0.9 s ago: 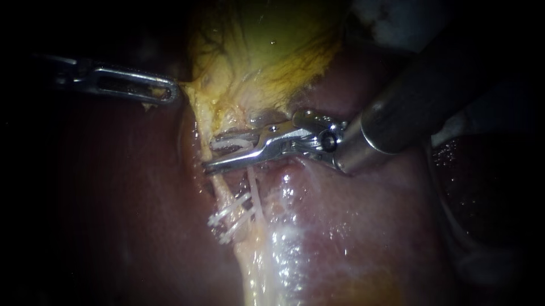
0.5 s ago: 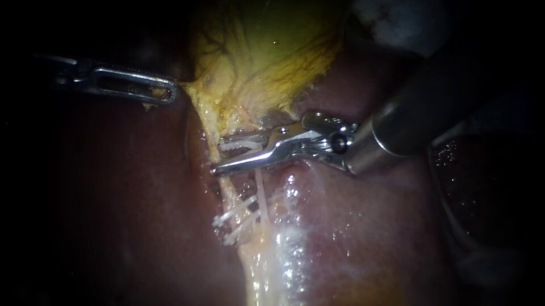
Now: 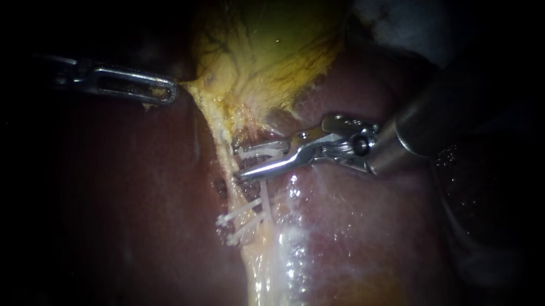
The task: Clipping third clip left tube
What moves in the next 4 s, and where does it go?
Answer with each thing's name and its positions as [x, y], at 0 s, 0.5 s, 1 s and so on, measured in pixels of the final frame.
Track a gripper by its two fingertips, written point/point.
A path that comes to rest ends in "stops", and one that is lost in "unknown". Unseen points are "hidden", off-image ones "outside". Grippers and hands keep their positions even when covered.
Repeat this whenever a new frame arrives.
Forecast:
white surgical clip: [257, 161] [270, 172] [261, 190] [240, 190] [228, 185] [225, 164] [212, 176] [203, 179] [198, 178]
pale yellow tube (cystic duct): [233, 187] [235, 187] [235, 187] [233, 188] [233, 185] [237, 182] [226, 184] [221, 184] [221, 183]
right gripper: [236, 178]/[236, 150] [248, 191]/[245, 167] [241, 209]/[239, 183] [221, 209]/[214, 186] [207, 198]/[205, 178] [204, 175]/[203, 157] [190, 193]/[187, 168] [179, 196]/[176, 171] [173, 192]/[172, 169]

